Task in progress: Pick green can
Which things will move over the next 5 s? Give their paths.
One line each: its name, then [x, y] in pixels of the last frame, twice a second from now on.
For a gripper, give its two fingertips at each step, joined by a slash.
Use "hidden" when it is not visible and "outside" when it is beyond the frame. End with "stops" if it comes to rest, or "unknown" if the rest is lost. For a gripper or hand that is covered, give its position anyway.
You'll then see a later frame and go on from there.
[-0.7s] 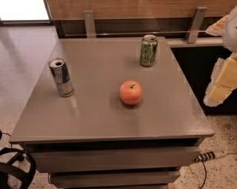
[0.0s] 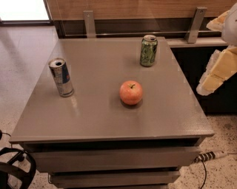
robot gripper: [201, 92]/[207, 26] [189, 82]/[203, 26] [178, 72]/[199, 27] [169, 65]/[195, 27] [166, 62]/[191, 25] [161, 60]/[186, 26] [152, 60]/[175, 31] [145, 59]/[166, 35] [141, 58]/[160, 37] [139, 54]/[152, 39] [140, 52]/[149, 41]

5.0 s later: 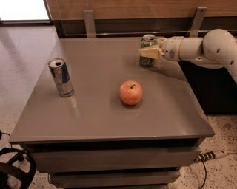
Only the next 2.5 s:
green soda can: [148, 51] [147, 51] [148, 49] [149, 45] [151, 38] [151, 33]
robot gripper: [140, 52]/[149, 41] [139, 52]/[147, 41] [139, 51]/[148, 40] [141, 47]/[150, 36] [141, 41]/[151, 28] [141, 36]/[151, 23]

